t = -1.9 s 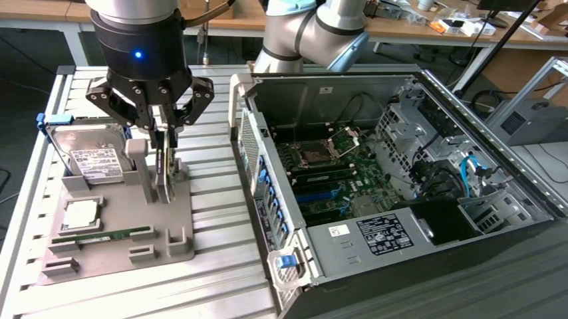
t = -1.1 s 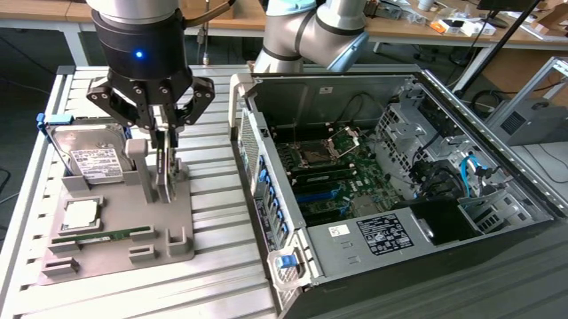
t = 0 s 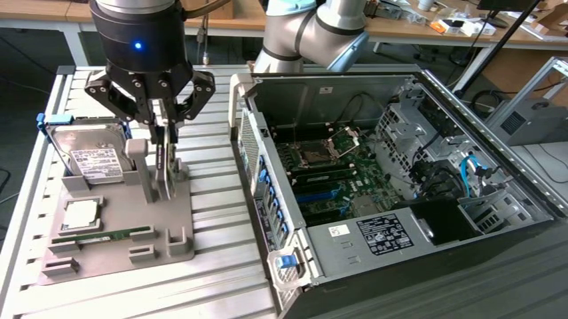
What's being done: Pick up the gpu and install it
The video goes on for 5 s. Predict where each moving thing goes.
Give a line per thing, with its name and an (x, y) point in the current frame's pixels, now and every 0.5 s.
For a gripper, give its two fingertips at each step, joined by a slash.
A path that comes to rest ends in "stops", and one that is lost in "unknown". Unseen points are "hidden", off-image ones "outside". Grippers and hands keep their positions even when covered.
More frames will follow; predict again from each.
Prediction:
graphics card: (165, 154) (164, 149) (163, 142) (160, 130) (159, 119) (157, 112) (161, 110) (166, 110) (172, 109) (179, 109) (183, 109)
black two-finger gripper: (154, 144)/(174, 143) (153, 139)/(173, 138) (152, 133)/(172, 132) (150, 119)/(170, 118) (147, 106)/(169, 105) (146, 100)/(168, 99) (149, 99)/(171, 98) (153, 99)/(175, 98) (160, 99)/(182, 98) (167, 98)/(188, 98) (172, 98)/(192, 98)

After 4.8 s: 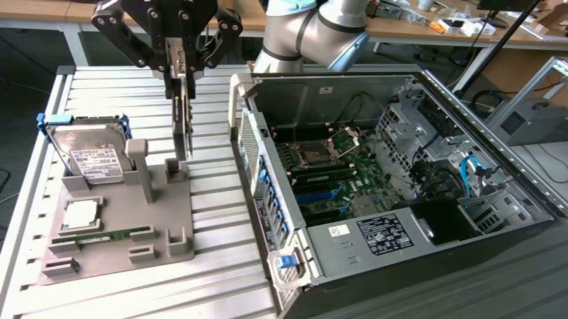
graphics card: (182, 109) (186, 108) (190, 108) (193, 108) (196, 107) (198, 107) (201, 107) (203, 107) (205, 107) stops
black two-finger gripper: (170, 98)/(191, 98) (175, 98)/(195, 98) (179, 98)/(198, 98) (182, 98)/(202, 98) (184, 98)/(205, 98) (187, 98)/(206, 98) (189, 98)/(209, 98) (191, 98)/(211, 97) (193, 98)/(213, 97) stops

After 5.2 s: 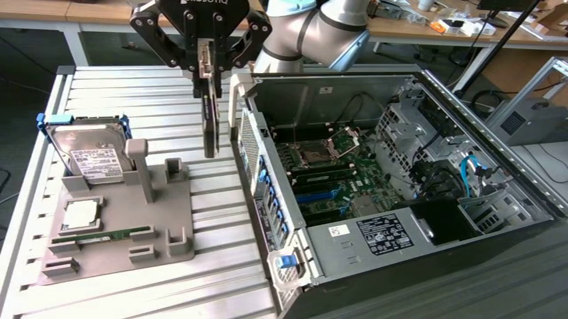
graphics card: (210, 106) (212, 106) (214, 106) (216, 106) (217, 106) (219, 106) (221, 106) (222, 106) (224, 105) stops
black two-finger gripper: (198, 98)/(217, 97) (199, 98)/(219, 97) (201, 97)/(221, 97) (202, 97)/(222, 97) (204, 97)/(224, 97) (206, 97)/(225, 97) (207, 97)/(227, 97) (209, 97)/(229, 97) (211, 97)/(231, 97) stops

